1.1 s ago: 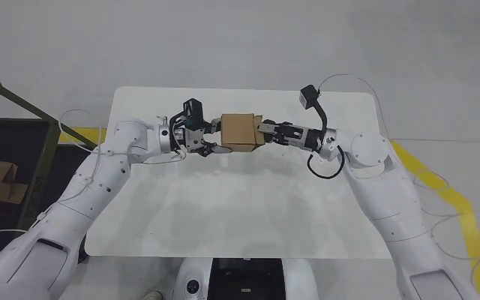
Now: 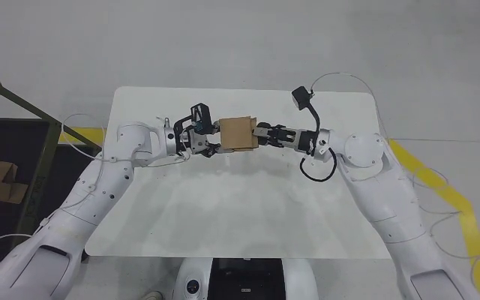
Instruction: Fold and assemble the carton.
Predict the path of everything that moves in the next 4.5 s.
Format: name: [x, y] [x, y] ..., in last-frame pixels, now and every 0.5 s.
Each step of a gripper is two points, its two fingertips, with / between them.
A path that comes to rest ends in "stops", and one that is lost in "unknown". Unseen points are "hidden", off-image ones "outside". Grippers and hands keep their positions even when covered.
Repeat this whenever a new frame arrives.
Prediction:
small brown cardboard carton: [239, 133] [238, 133] [237, 133] [234, 133] [234, 138] [236, 148] [232, 151] stops
robot's left gripper: [229, 125]/[234, 150] [229, 126]/[234, 151] [228, 126]/[233, 150] [229, 127]/[234, 151] [223, 133]/[228, 155] [224, 144]/[228, 164] [215, 136]/[222, 171] [188, 109]/[205, 147] [146, 92]/[174, 116] [122, 91]/[156, 109]
robot's right gripper: [252, 132]/[253, 132] [249, 132]/[250, 133] [253, 128]/[256, 131] [247, 132]/[250, 134] [272, 122]/[276, 119] [281, 130]/[285, 125] [281, 130]/[284, 126] [289, 123]/[299, 112] [308, 110]/[340, 96] [323, 98]/[364, 83]

